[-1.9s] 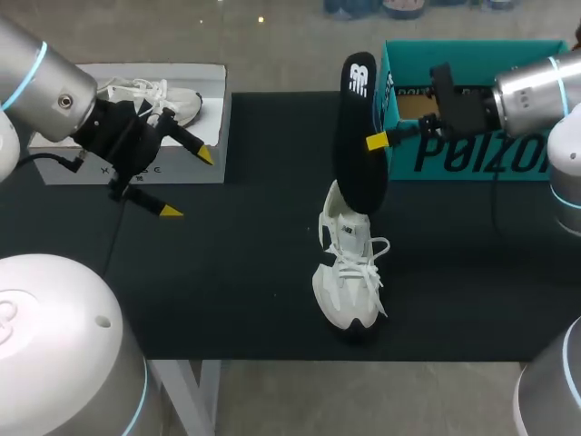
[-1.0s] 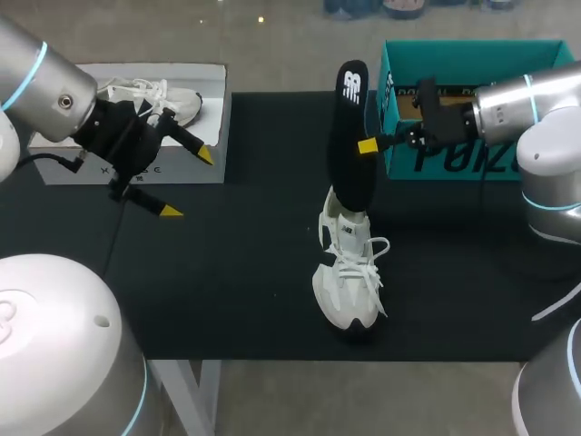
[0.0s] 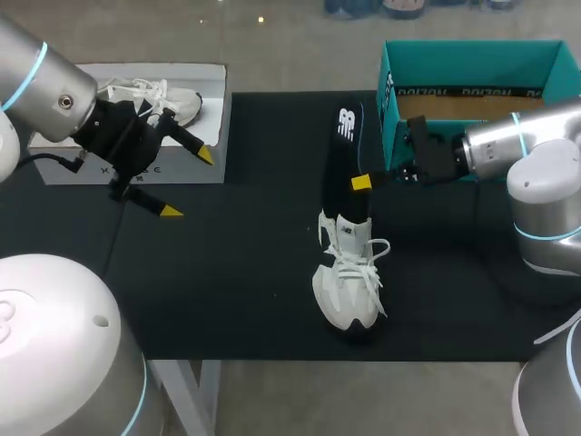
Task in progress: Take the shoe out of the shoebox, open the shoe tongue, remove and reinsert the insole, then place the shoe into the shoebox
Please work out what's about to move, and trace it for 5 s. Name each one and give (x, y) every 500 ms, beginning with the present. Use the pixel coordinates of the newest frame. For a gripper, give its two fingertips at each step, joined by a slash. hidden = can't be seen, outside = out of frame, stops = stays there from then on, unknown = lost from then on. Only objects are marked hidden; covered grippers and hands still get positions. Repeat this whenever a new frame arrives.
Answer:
black insole: (347, 173) (345, 191) (344, 203) (345, 210) (345, 217) (345, 225) (346, 233) (347, 240) (348, 247) (350, 248) (351, 253)
robot's right gripper: (353, 186)/(354, 186) (351, 205)/(351, 205) (349, 213)/(351, 213) (348, 198)/(353, 196) (350, 202)/(350, 202) (347, 223)/(347, 223) (344, 200)/(348, 198) (346, 209)/(347, 208) (344, 220)/(346, 219) (342, 203)/(350, 201) (346, 210)/(347, 210)

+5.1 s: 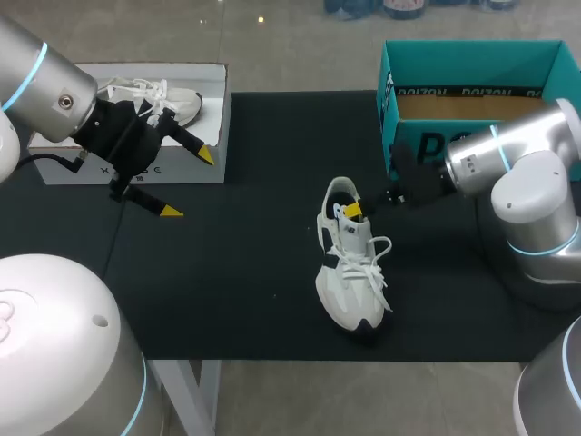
robot's right gripper: (346, 214)/(347, 214) (341, 214)/(347, 212) (342, 195)/(357, 190) (340, 193)/(367, 194) (333, 199)/(367, 195) (333, 197)/(370, 197) (333, 198)/(356, 198) (345, 204)/(346, 204) (343, 222)/(343, 222) (339, 217)/(339, 217) (350, 215)/(350, 215)

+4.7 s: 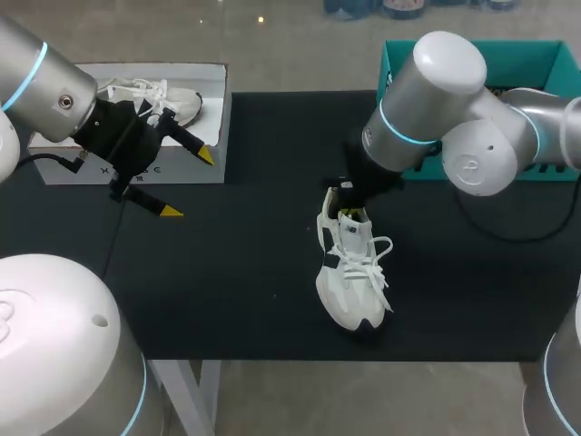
robot's right gripper: (342, 213)/(342, 213) (351, 221)/(351, 221) (345, 227)/(345, 227) (348, 215)/(348, 215) (347, 224)/(347, 224) (344, 232)/(348, 232) (325, 233)/(360, 234) (315, 218)/(358, 217) (327, 217)/(373, 215) (353, 238)/(369, 238) (355, 236)/(355, 236)

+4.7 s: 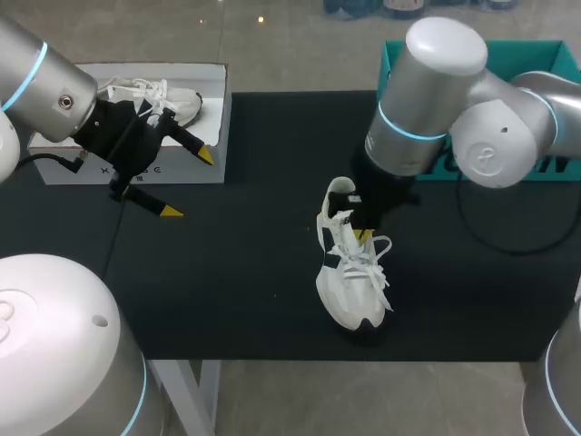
robot's right gripper: (356, 237)/(359, 237) (359, 229)/(359, 229) (364, 203)/(364, 203) (355, 211)/(376, 197) (348, 216)/(378, 190) (357, 217)/(368, 182) (361, 218)/(368, 180) (360, 207)/(356, 174) (349, 201)/(346, 169) (346, 205)/(343, 174) (340, 203)/(338, 174)

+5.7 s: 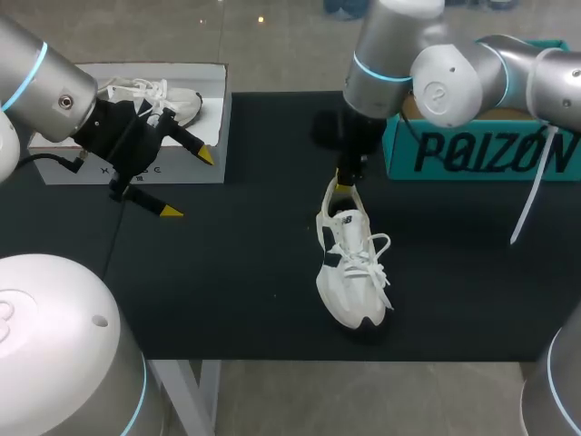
black insole: (351, 254) (353, 252) (366, 222) (397, 151) (416, 118) (424, 111) (421, 102) (425, 88) (437, 84) (431, 81) (464, 82)
white sneaker: (350, 255) (352, 252) (365, 222) (396, 150) (415, 117) (423, 109) (420, 99) (424, 85) (437, 78) (432, 74) (465, 76)
robot's right gripper: (341, 192)/(340, 183) (339, 191)/(339, 188) (341, 163)/(341, 160) (377, 79)/(377, 76) (426, 35)/(427, 32) (426, 36)/(426, 33) (443, 27)/(444, 24) (471, 21)/(474, 20) (507, 26)/(511, 26) (505, 29)/(510, 28) (553, 31)/(557, 32)

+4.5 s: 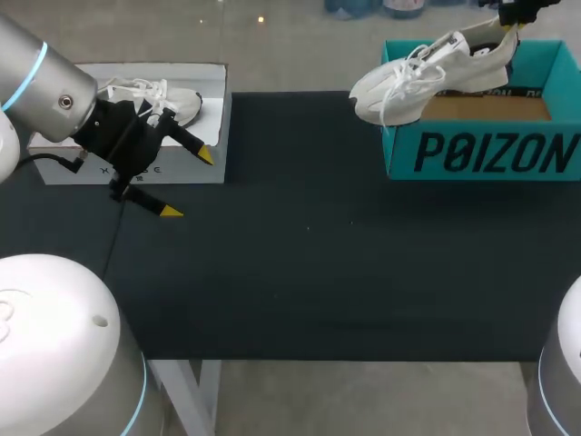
black insole: (431, 81) (464, 82) (497, 83) (488, 89) (482, 100) (475, 117) hidden hidden hidden hidden hidden
white sneaker: (432, 74) (465, 76) (498, 77) (490, 84) (484, 95) (477, 114) (473, 126) (471, 132) stops
robot's right gripper: (505, 29)/(510, 28) (553, 31)/(557, 32) (575, 47)/(579, 47) (558, 60)/(562, 61) (555, 73)/(559, 74) (544, 96)/(547, 96) (539, 116)/(543, 117) (538, 124)/(541, 125) (527, 104)/(554, 110) (515, 86)/(560, 97) (519, 88)/(565, 99)

